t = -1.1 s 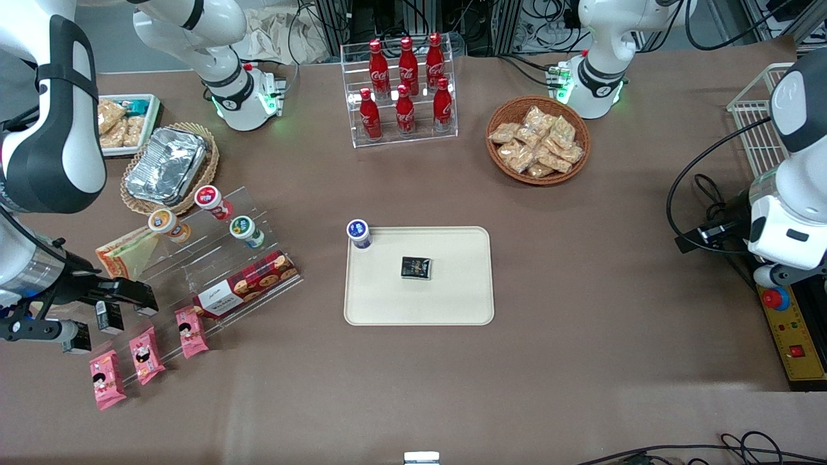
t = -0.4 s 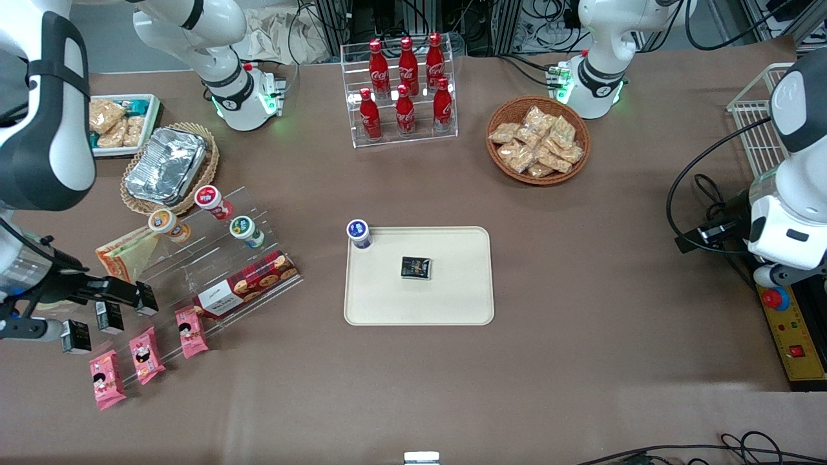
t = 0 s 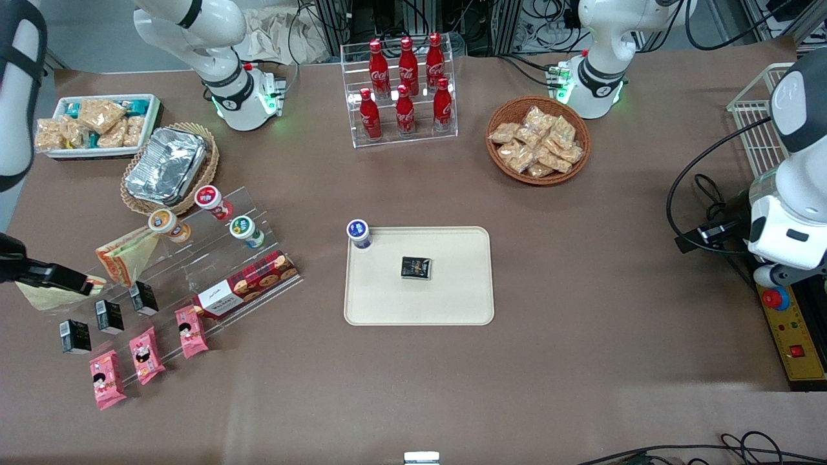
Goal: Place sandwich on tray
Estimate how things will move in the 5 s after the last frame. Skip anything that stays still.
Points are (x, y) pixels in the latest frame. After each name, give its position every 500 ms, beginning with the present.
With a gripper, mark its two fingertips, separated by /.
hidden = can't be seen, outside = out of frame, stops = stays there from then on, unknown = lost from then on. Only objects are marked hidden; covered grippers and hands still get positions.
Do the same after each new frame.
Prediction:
wrapped triangular sandwich: (57, 285) (57, 285) (57, 285) (57, 285) (57, 285) (57, 285) (57, 287) (57, 291) (55, 296) (41, 304) (61, 304)
gripper: (48, 283)/(93, 290) (11, 268)/(45, 290) (13, 257)/(28, 293) (27, 248)/(36, 285) (36, 255)/(41, 291) (34, 257)/(36, 293) (44, 268)/(45, 303) (54, 280)/(55, 300) (47, 287)/(49, 299) (33, 291)/(38, 300) (33, 298)/(41, 304)

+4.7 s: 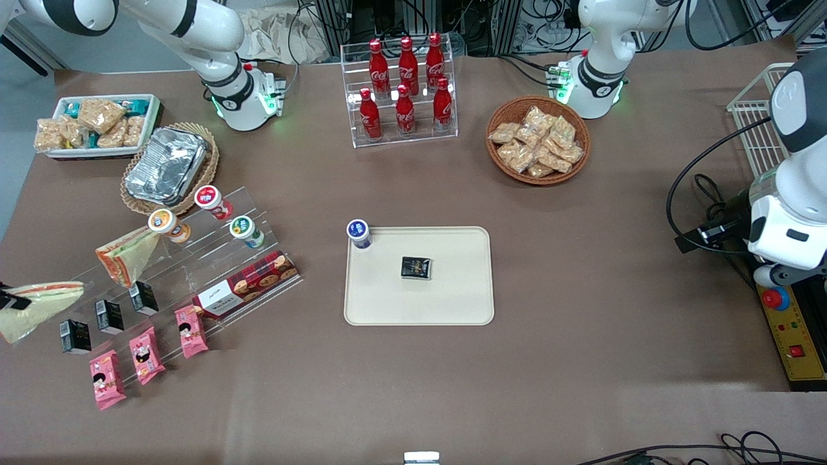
wrapped triangular sandwich: (35, 307) (81, 302) (244, 287) (365, 278) (404, 283) (409, 294) (411, 304) stops
gripper: (24, 297)/(30, 305) (77, 293)/(88, 297) (253, 260)/(269, 256) (357, 254)/(369, 244) (389, 281)/(393, 268) (403, 297)/(404, 284) (406, 303)/(406, 282) (402, 306)/(410, 277) (298, 326)/(326, 298) (108, 329)/(155, 308) (64, 303)/(114, 285)

